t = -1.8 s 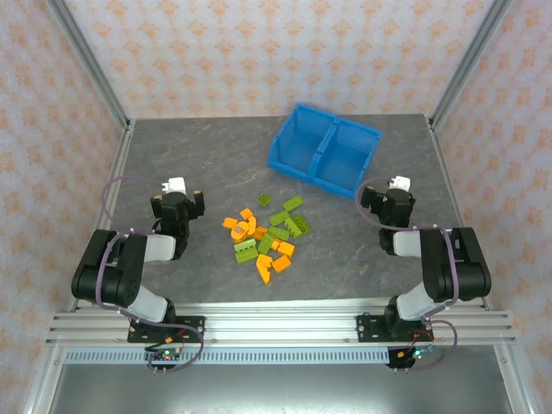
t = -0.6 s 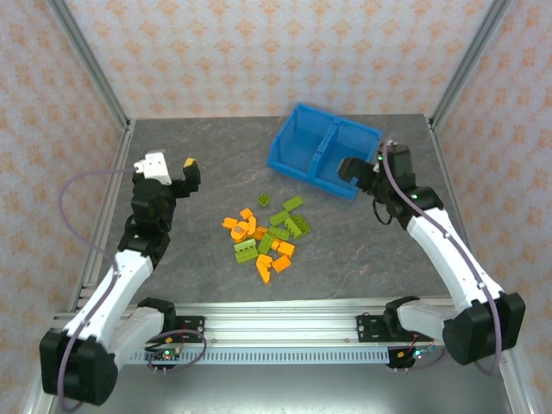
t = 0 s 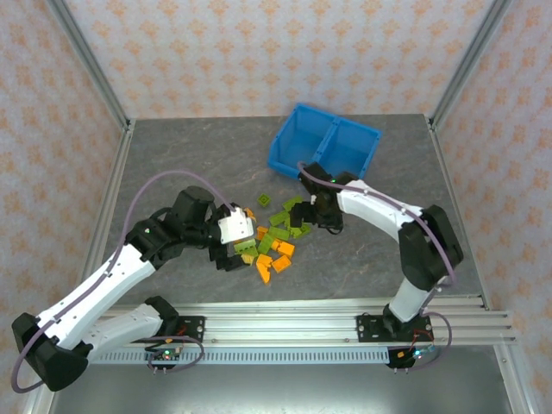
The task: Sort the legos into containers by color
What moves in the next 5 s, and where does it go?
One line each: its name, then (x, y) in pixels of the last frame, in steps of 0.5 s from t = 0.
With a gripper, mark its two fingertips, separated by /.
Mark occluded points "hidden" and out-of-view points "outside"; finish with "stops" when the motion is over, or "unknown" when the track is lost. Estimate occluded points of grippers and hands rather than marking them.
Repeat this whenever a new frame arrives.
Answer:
green rectangular brick: (301, 226) (301, 226) (301, 226) (301, 226) (302, 226) (302, 226) (302, 226) hidden hidden (339, 160) hidden
robot's left gripper: (246, 220)/(252, 256) (246, 231)/(248, 267) (246, 229)/(249, 265) (245, 226)/(249, 262) (245, 220)/(253, 256) (247, 221)/(254, 257) (252, 226)/(256, 262) (249, 221)/(255, 258) (246, 220)/(253, 255) (245, 219)/(253, 255) (247, 224)/(253, 260)
robot's right gripper: (299, 224)/(327, 226) (296, 224)/(313, 223) (291, 222)/(304, 221) (301, 222)/(315, 221) (291, 218)/(306, 216) (294, 226)/(308, 222) (300, 218)/(309, 216) (334, 143)/(343, 145) (337, 150)/(349, 154) (339, 154)/(355, 164) (289, 197)/(308, 209)

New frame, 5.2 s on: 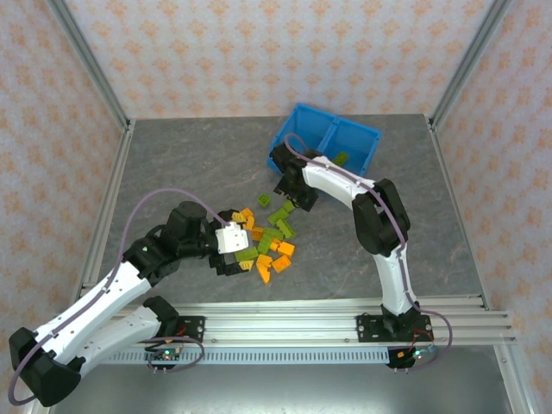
green rectangular brick: (292, 204) (294, 216) (301, 223) (303, 225) (303, 225) hidden hidden (344, 173) stops
robot's left gripper: (246, 223)/(252, 260) (246, 224)/(252, 260) (247, 224)/(253, 260) (247, 225)/(253, 260) (248, 225)/(253, 261) (246, 222)/(252, 258) (243, 214)/(254, 249) (242, 200)/(264, 222) (249, 260)/(275, 261) (258, 273)/(273, 272) (265, 265)/(272, 265)
robot's right gripper: (286, 195)/(304, 205) (292, 205)/(302, 210) (296, 210)/(307, 215) (296, 227)/(313, 229) (299, 226)/(308, 227) (335, 149)/(342, 152) (335, 159)/(347, 164) (335, 145)/(351, 154) (326, 186)/(350, 199) (312, 213)/(334, 222) (316, 223)/(336, 231)

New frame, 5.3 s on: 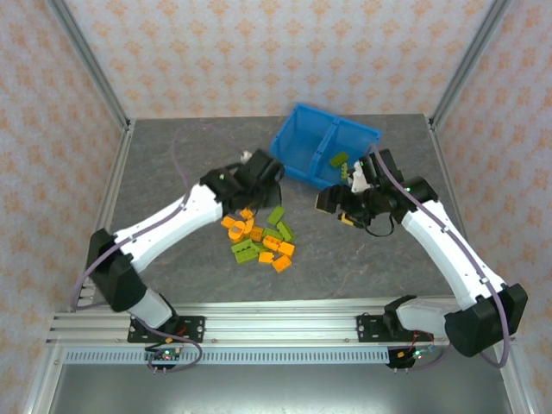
robot's left gripper: (268, 196)/(275, 196) (299, 146)/(305, 146) (291, 149)/(303, 150) (251, 154)/(265, 155) (239, 218)/(252, 221) (247, 219)/(257, 221) (249, 219)/(259, 221) (251, 223)/(261, 225) (265, 182)/(273, 183) (294, 129)/(301, 130) (294, 129)/(305, 131)
robot's right gripper: (318, 207)/(338, 217) (327, 197)/(347, 207) (333, 198)/(354, 208) (327, 197)/(347, 208) (321, 197)/(341, 208) (322, 199)/(342, 210) (322, 199)/(342, 210) (322, 199)/(342, 210) (319, 197)/(338, 209) (324, 194)/(342, 206) (326, 195)/(345, 207)

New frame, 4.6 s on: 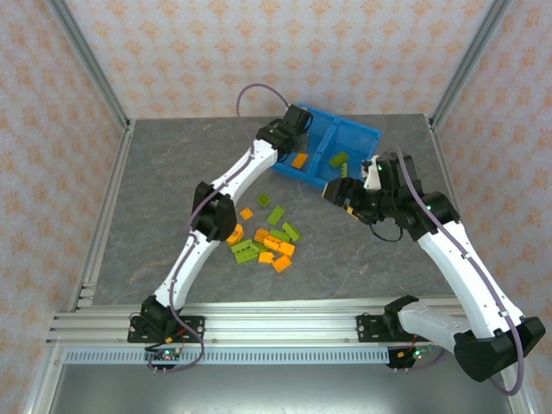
small green square brick: (264, 199) (264, 199) (264, 199) (264, 199) hidden hidden hidden hidden (329, 173) hidden hidden
robot's left gripper: (291, 137)/(299, 139) (296, 124)/(308, 126) (216, 155)/(246, 177) (206, 235)/(224, 269) (213, 233)/(230, 267) (215, 232)/(232, 266) (216, 230)/(233, 264) (214, 230)/(232, 263) (223, 216)/(246, 240) (258, 202)/(280, 209) (267, 212)/(285, 217)
robot's right gripper: (325, 194)/(344, 206) (326, 196)/(345, 208) (287, 201)/(310, 206) (250, 199)/(274, 193) (260, 206)/(272, 202) (266, 201)/(273, 199) (334, 155)/(342, 157) (332, 169)/(341, 172) (333, 159)/(349, 164) (316, 201)/(343, 209) (316, 215)/(343, 223)

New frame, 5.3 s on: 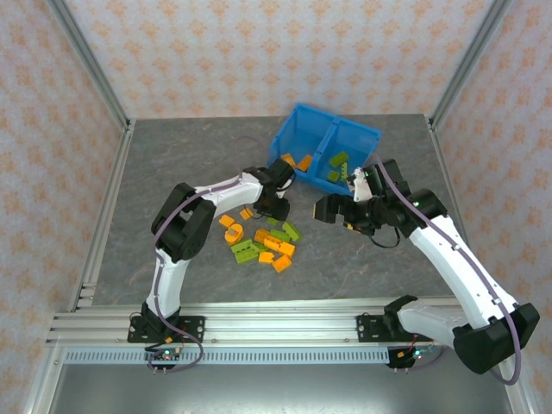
green rectangular brick: (275, 216) hidden (336, 173) (334, 174) (331, 175) hidden hidden hidden hidden (331, 175) (331, 175)
green rectangular brick: (292, 231) (295, 231) (298, 230) (298, 230) (298, 230) hidden hidden hidden hidden (354, 172) (354, 172)
robot's left gripper: (272, 213)/(282, 216) (304, 176)/(312, 178) (336, 153)/(343, 155) (339, 151)/(354, 157) (270, 140)/(295, 166) (229, 236)/(238, 275) (234, 241)/(242, 279) (232, 225)/(244, 263) (227, 221)/(243, 257) (224, 219)/(242, 254) (212, 193)/(244, 202)
robot's right gripper: (317, 215)/(343, 224) (326, 204)/(353, 216) (339, 201)/(367, 215) (340, 204)/(368, 219) (326, 209)/(354, 220) (295, 236)/(319, 235) (296, 231)/(302, 230) (301, 183)/(306, 183) (346, 142)/(351, 144) (340, 150)/(351, 154) (305, 163)/(322, 169)

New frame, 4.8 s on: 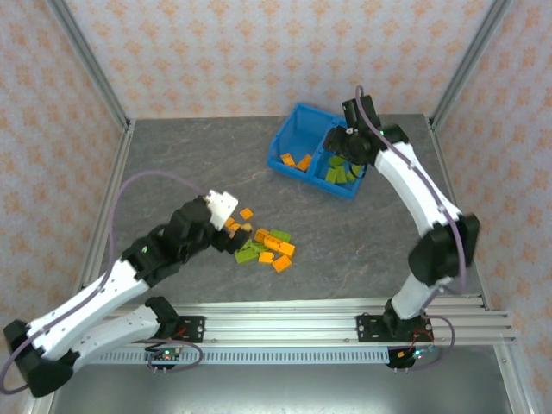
small orange square brick: (247, 214) (247, 214) (247, 214) (247, 214) hidden hidden (307, 144) stops
robot's left gripper: (218, 203)/(247, 225) (230, 198)/(258, 209) (238, 203)/(254, 213) (243, 211)/(251, 217) (256, 191)/(263, 195) (299, 125)/(306, 127) (296, 133)/(310, 137) (233, 149)/(256, 149) (208, 211)/(230, 197) (219, 224)/(235, 211) (223, 224)/(230, 218)
robot's right gripper: (330, 145)/(346, 152) (283, 218)/(302, 219) (284, 228)/(308, 229) (286, 230)/(311, 230) (300, 212)/(329, 215) (312, 194)/(342, 200) (316, 192)/(346, 199) (303, 195)/(332, 201) (293, 197)/(321, 203) (299, 200)/(327, 206) (299, 200)/(327, 207)

